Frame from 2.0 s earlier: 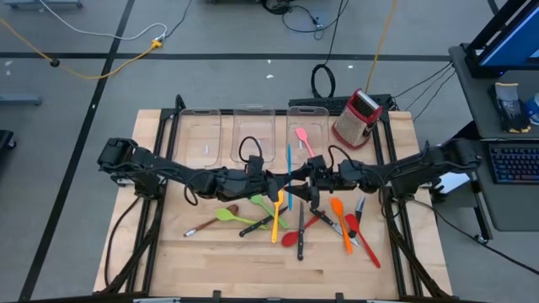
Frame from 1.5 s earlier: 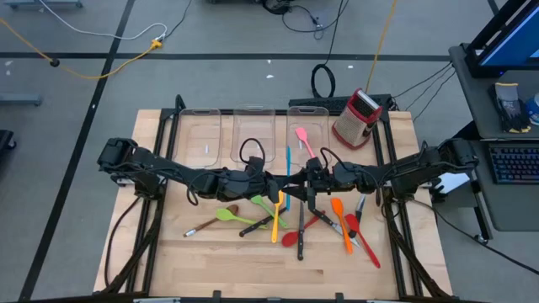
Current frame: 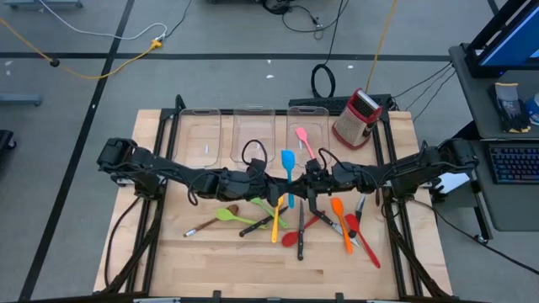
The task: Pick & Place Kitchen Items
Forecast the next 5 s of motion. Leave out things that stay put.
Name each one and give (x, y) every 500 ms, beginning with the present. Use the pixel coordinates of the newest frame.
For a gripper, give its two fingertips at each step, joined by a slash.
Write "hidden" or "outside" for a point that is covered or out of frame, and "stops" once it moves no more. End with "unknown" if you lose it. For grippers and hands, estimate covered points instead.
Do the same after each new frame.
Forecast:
blue spatula: (289, 175) (295, 170) (301, 156) (307, 137) (308, 125) (302, 126) (304, 130) (305, 134) (306, 136) (304, 138) (303, 140)
robot's left gripper: (290, 181)/(295, 185) (282, 183)/(290, 190) (271, 174)/(281, 181) (267, 171)/(277, 179) (267, 157)/(274, 168) (247, 148)/(253, 159) (231, 146)/(236, 157) stops
robot's right gripper: (283, 188)/(283, 188) (287, 185)/(287, 185) (297, 158)/(297, 158) (305, 132)/(306, 132) (302, 134)/(302, 134) (299, 136)/(300, 136) (301, 141)/(301, 141) (305, 142)/(305, 142) (306, 145)/(306, 144) (304, 147)/(305, 147) (302, 147)/(305, 145)

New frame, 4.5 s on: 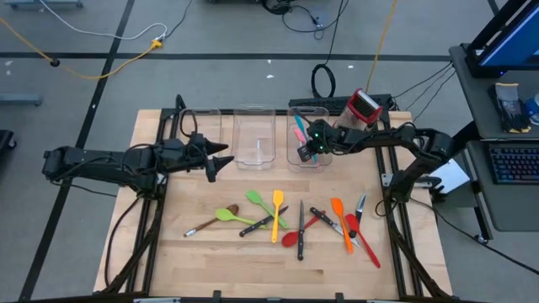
robot's right gripper: (304, 147)/(305, 147) (302, 147)/(305, 145) (299, 142)/(302, 141) (297, 143)/(297, 143) (298, 151)/(298, 151) (310, 165)/(310, 165) (333, 199)/(333, 199) (348, 217)/(350, 215) (365, 232)/(369, 230) (369, 236)/(372, 234) (367, 237)/(371, 233)

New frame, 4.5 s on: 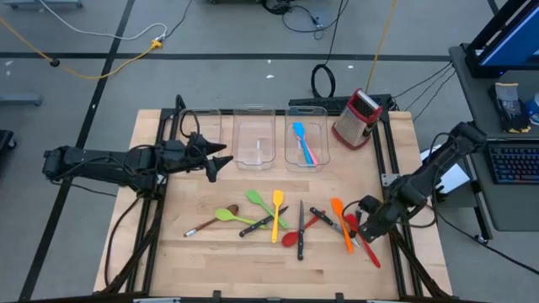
red spatula: (362, 239) (362, 239) (362, 239) (362, 239) (362, 239) (363, 239) (365, 238) (364, 236) (362, 234) (342, 212) (323, 190)
robot's right gripper: (369, 236)/(372, 234) (367, 237)/(371, 233) (365, 240)/(372, 234) (362, 242)/(369, 235) (360, 242)/(367, 235) (360, 241)/(366, 236) (363, 236)/(364, 235) (362, 238)/(363, 237) (360, 241)/(361, 240) (334, 224)/(334, 224) (315, 193)/(315, 193)

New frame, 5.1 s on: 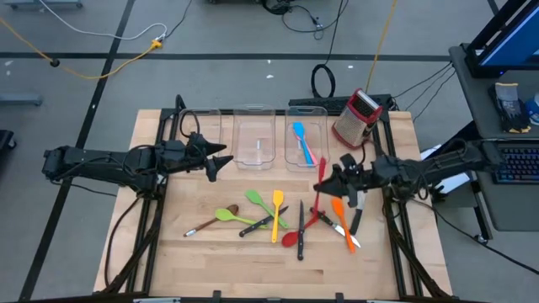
red spatula: (319, 186) (315, 171) (311, 155) (307, 140) (306, 135) (307, 133) (308, 133) (309, 136) (309, 139) (303, 141) (298, 143)
robot's right gripper: (314, 186)/(314, 186) (313, 157)/(313, 156) (310, 148)/(310, 147) (303, 136)/(304, 136) (301, 131)/(302, 130) (303, 134)/(304, 133) (304, 134)/(306, 133) (307, 138)/(308, 137) (306, 140)/(307, 140) (305, 141)/(307, 140) (302, 138)/(304, 137)

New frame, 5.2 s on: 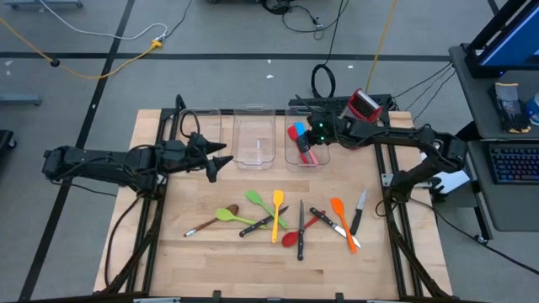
robot's right gripper: (300, 137)/(301, 136) (302, 150)/(302, 150) (329, 184)/(331, 182) (338, 204)/(344, 200) (337, 219)/(344, 216) (341, 222)/(348, 220) (340, 222)/(347, 219) (342, 218)/(348, 215) (342, 213)/(343, 212) (339, 212)/(340, 212) (339, 215)/(339, 215)

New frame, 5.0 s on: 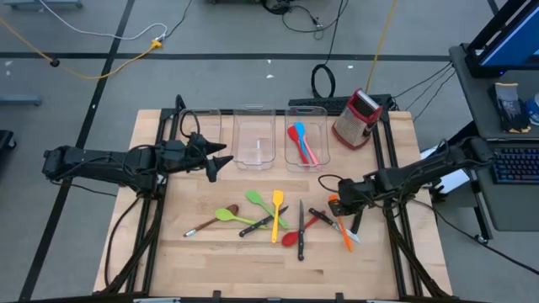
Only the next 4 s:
robot's right gripper: (339, 215)/(339, 215) (339, 213)/(339, 213) (340, 217)/(343, 216) (336, 218)/(343, 215) (346, 214)/(351, 211) (349, 210)/(351, 209) (344, 209)/(345, 209) (340, 203)/(340, 203) (341, 211)/(343, 210)

